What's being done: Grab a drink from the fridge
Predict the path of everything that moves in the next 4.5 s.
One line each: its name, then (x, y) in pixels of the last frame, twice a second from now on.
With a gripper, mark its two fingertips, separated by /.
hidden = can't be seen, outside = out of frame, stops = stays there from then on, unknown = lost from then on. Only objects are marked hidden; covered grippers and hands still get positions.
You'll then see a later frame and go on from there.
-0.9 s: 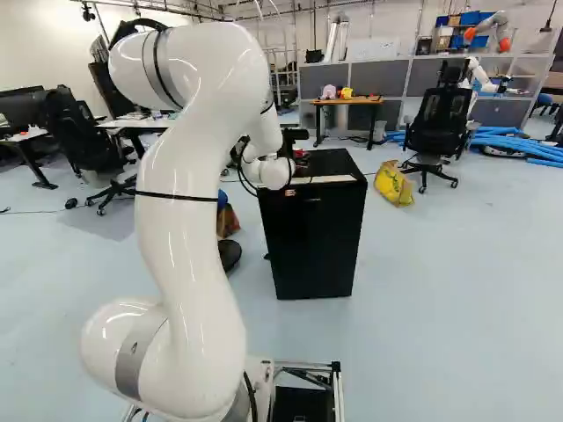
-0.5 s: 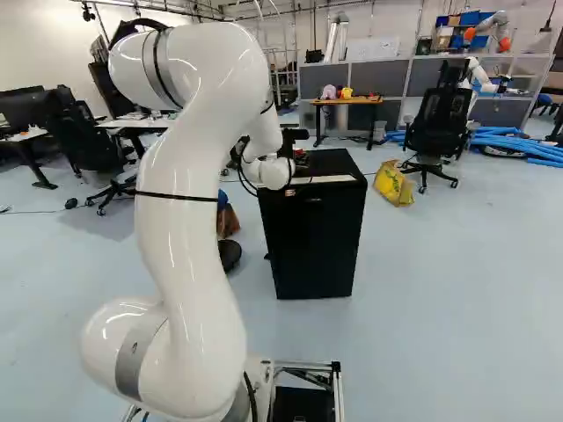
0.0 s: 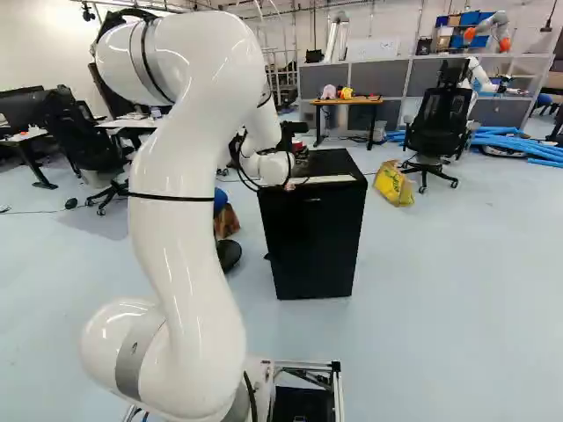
red soda can: (297, 150) (296, 147) (295, 148) (290, 152) (282, 158) (271, 169) (262, 183) (258, 196) (255, 203) (255, 203)
robot gripper: (292, 150)/(306, 150) (291, 147)/(305, 147) (290, 148)/(304, 148) (284, 151)/(300, 151) (276, 157)/(292, 157) (264, 169)/(282, 169) (255, 183)/(274, 183) (249, 195)/(269, 195) (247, 201)/(267, 201) (246, 202)/(267, 202)

